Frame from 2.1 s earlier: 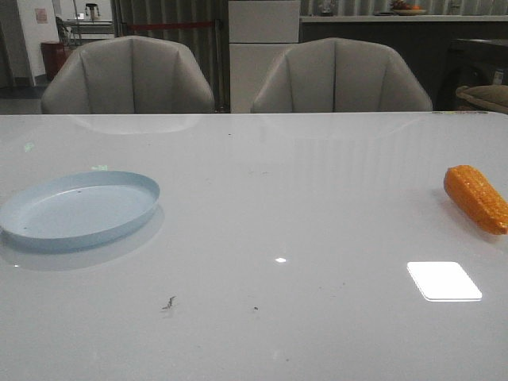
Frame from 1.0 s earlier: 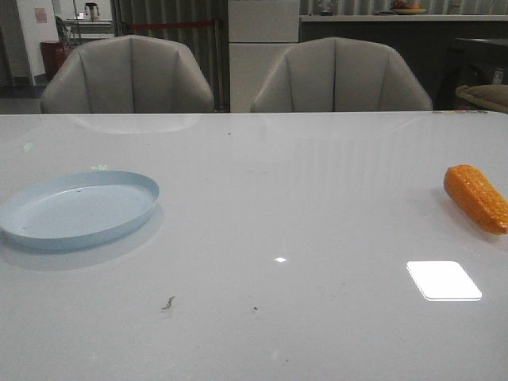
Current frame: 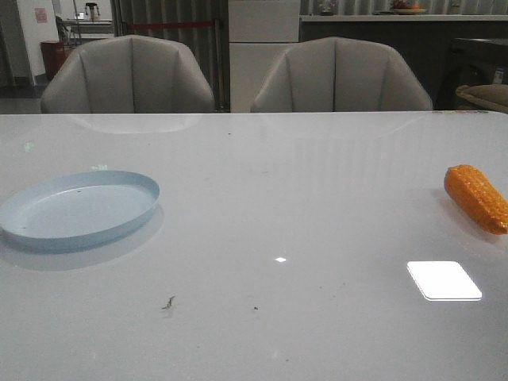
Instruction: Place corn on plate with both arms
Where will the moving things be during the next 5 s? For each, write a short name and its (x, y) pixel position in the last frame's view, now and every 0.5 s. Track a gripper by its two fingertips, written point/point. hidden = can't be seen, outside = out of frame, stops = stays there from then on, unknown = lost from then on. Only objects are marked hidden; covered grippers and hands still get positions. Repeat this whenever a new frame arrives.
light blue plate: (79, 210) (79, 210) (78, 210) (77, 207) (124, 180) (217, 155) (261, 179) (260, 222) stops
robot's left gripper: outside outside outside/(30, 176) (11, 213)/(29, 210) (60, 176)/(69, 172) (160, 144)/(168, 139) (195, 174)/(203, 171) (190, 213)/(207, 208) (198, 146)/(223, 138) (115, 9)/(142, 6) outside
robot's right gripper: outside outside outside outside outside outside outside outside outside outside (486, 89)/outside

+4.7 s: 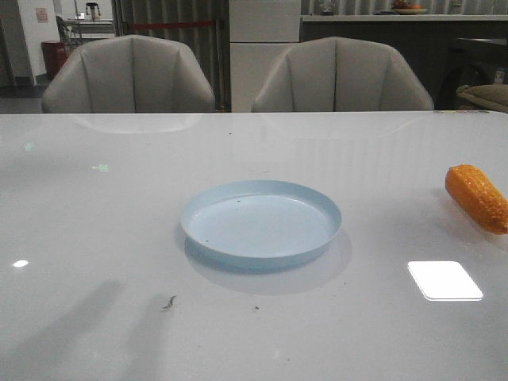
orange corn cob: (477, 198) (477, 198) (479, 199) (466, 199) (398, 196) (329, 194) (276, 200) (278, 210) stops
robot's right gripper: outside (482, 113)/outside (464, 183)/outside (463, 205)/(506, 212) (423, 152)/(459, 153) (290, 153)/(322, 149) (255, 211)/(287, 203) (238, 183)/(280, 177) outside outside outside

